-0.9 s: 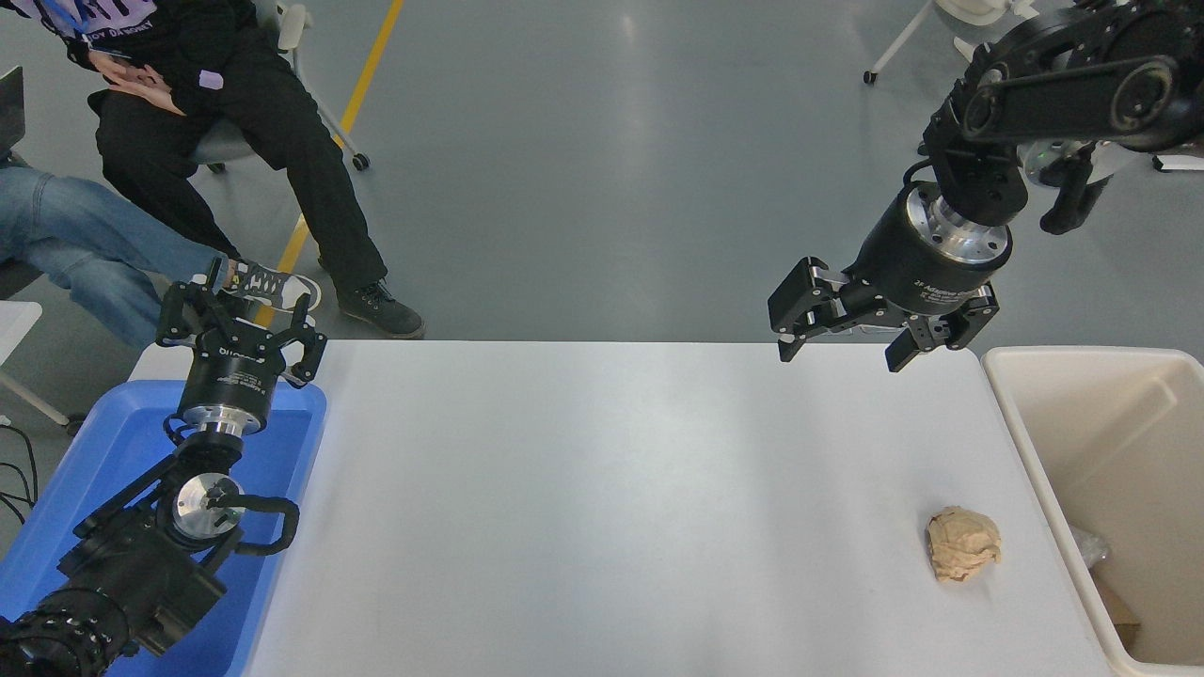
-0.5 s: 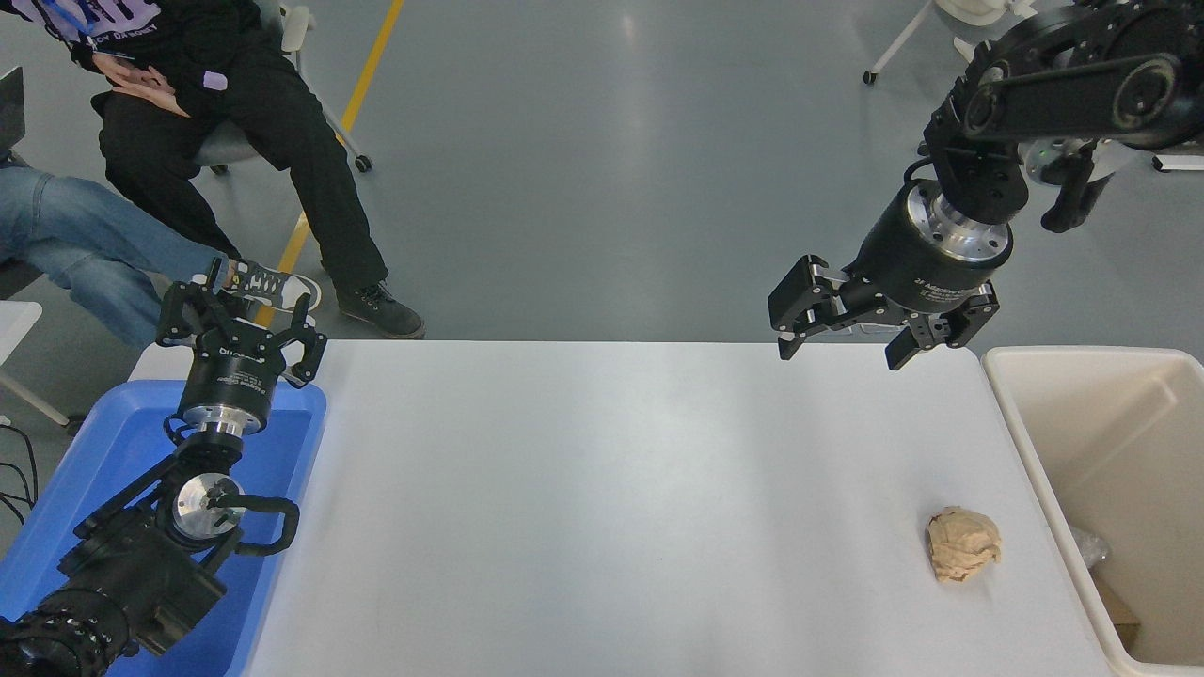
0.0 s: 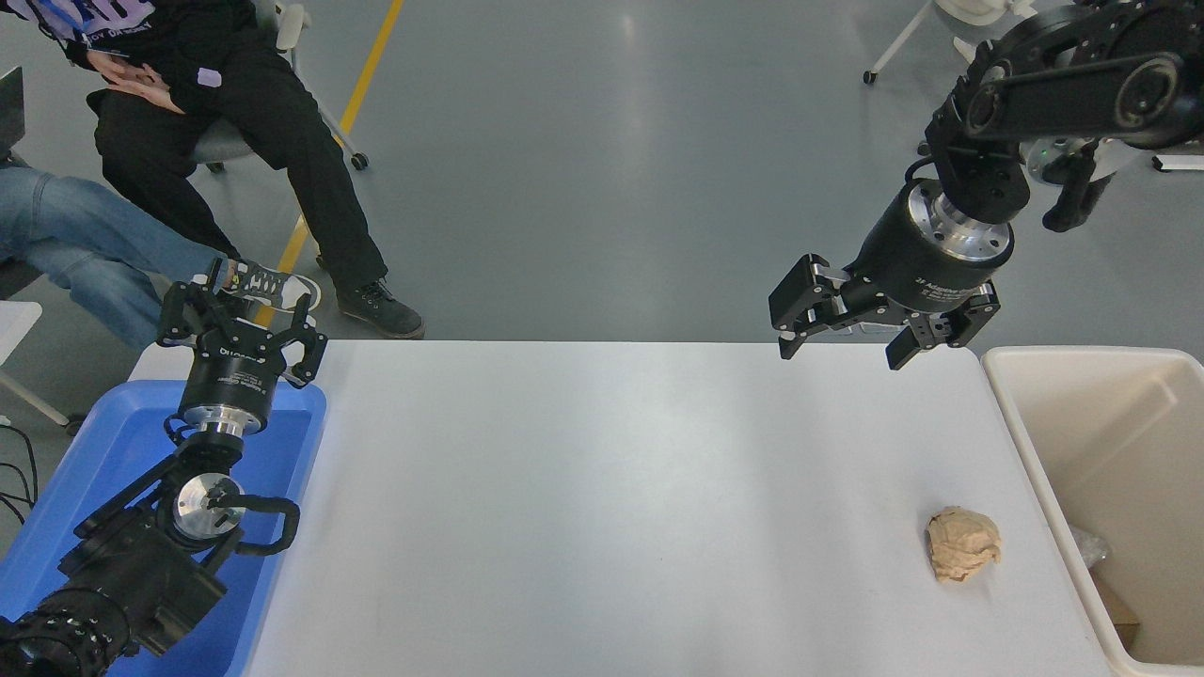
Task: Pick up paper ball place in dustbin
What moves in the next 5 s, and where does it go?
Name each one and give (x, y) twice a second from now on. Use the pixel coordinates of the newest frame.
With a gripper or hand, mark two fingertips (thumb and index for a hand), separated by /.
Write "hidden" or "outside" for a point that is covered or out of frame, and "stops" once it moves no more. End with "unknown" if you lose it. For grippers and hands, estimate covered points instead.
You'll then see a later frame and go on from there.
crumpled brown paper ball: (963, 545) (963, 545) (963, 545) (963, 545) (963, 545) (963, 545) (963, 545) (963, 549) (959, 564) (956, 560) (951, 459)
robot's right gripper: (790, 346)/(888, 356) (798, 338)/(896, 351) (808, 337)/(906, 353) (900, 385)/(994, 404) (949, 479)/(1035, 495) (947, 502)/(1028, 523) (933, 517)/(1010, 540) (943, 526)/(983, 539) (956, 548)/(956, 548) (954, 544)/(954, 544) (942, 456)/(942, 456)

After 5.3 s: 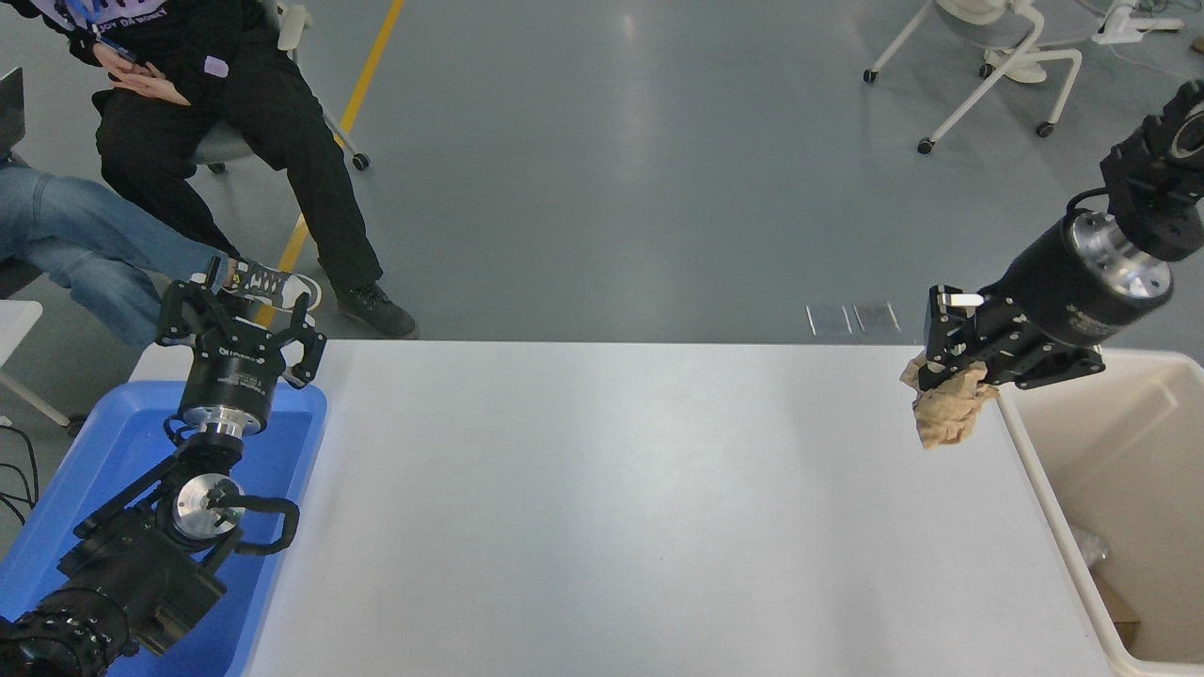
crumpled brown paper ball: (948, 399) (975, 340) (1074, 333) (1146, 415) (1194, 499) (1193, 513) (1191, 507) (1187, 495) hidden hidden hidden
left hand: (135, 62)/(162, 79) (135, 62)/(160, 77) (135, 62)/(160, 77) (135, 62)/(160, 77) (135, 62)/(160, 77) (135, 62)/(160, 77) (135, 62)/(160, 77) (136, 62)/(161, 77) (134, 59)/(154, 78) (116, 51)/(121, 79) outside
robot's right gripper: (940, 372)/(940, 372) (958, 312)/(958, 312) (1066, 309)/(1066, 309) (1183, 409)/(1183, 409) outside outside (1195, 459)/outside (1194, 439)/outside (1142, 412)/outside (995, 355)/(1086, 395) (903, 313)/(1010, 322)

